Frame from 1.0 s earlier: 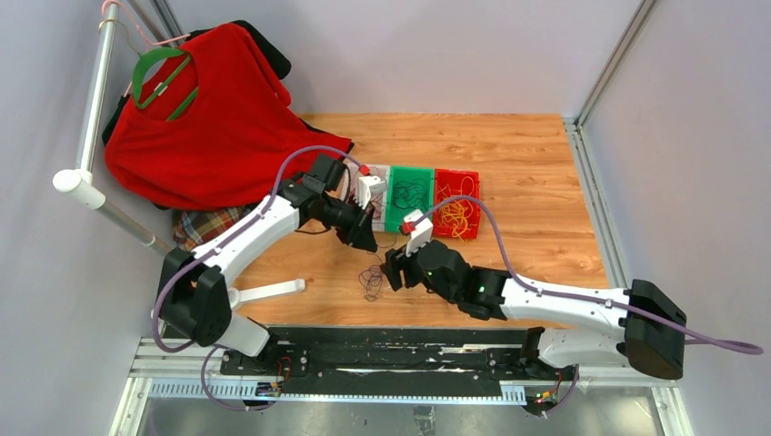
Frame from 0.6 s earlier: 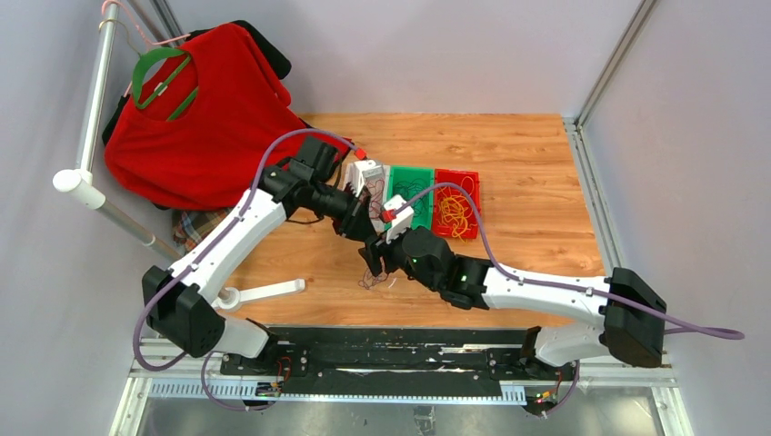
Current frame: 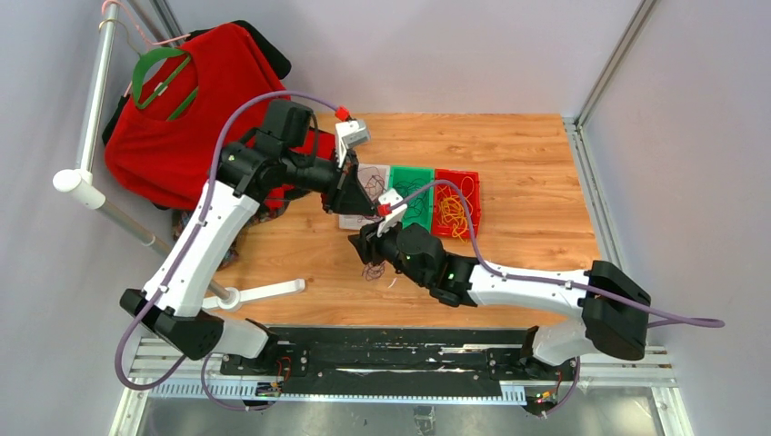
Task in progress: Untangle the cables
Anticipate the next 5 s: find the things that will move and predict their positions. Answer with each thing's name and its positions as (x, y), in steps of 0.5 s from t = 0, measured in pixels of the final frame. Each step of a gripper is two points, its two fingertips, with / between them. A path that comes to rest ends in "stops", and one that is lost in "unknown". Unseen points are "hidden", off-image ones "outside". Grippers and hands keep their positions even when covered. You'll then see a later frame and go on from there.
thin dark cable: (372, 260) (375, 191) (407, 144) (413, 152) (413, 183) (412, 191) (411, 200) stops
robot's left gripper: (376, 212)/(376, 212) (383, 155)/(383, 155) (408, 129)/(408, 129) (420, 126)/(420, 126) (419, 136)/(419, 136) (418, 127)/(418, 127) (405, 193)/(405, 193) (399, 198)/(407, 211) (380, 158)/(400, 188) (270, 203)/(300, 214) (276, 213)/(305, 219)
robot's right gripper: (349, 238)/(360, 230) (366, 271)/(383, 258) (411, 237)/(432, 229) (455, 224)/(480, 221) (461, 227)/(486, 223) (463, 229)/(487, 226) (467, 227)/(492, 225) (472, 224)/(497, 223) (482, 211)/(512, 211) (542, 229)/(568, 241) (551, 235)/(575, 249)

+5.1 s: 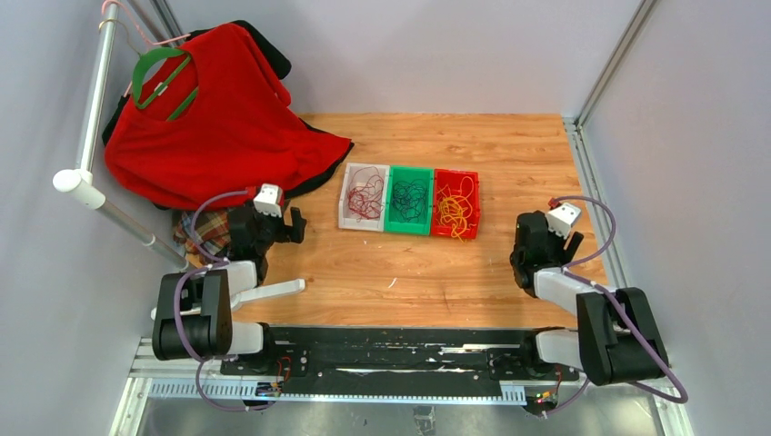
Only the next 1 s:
robot's right gripper: (550, 233)/(574, 247) (516, 227)/(544, 231) (515, 219)/(543, 223)

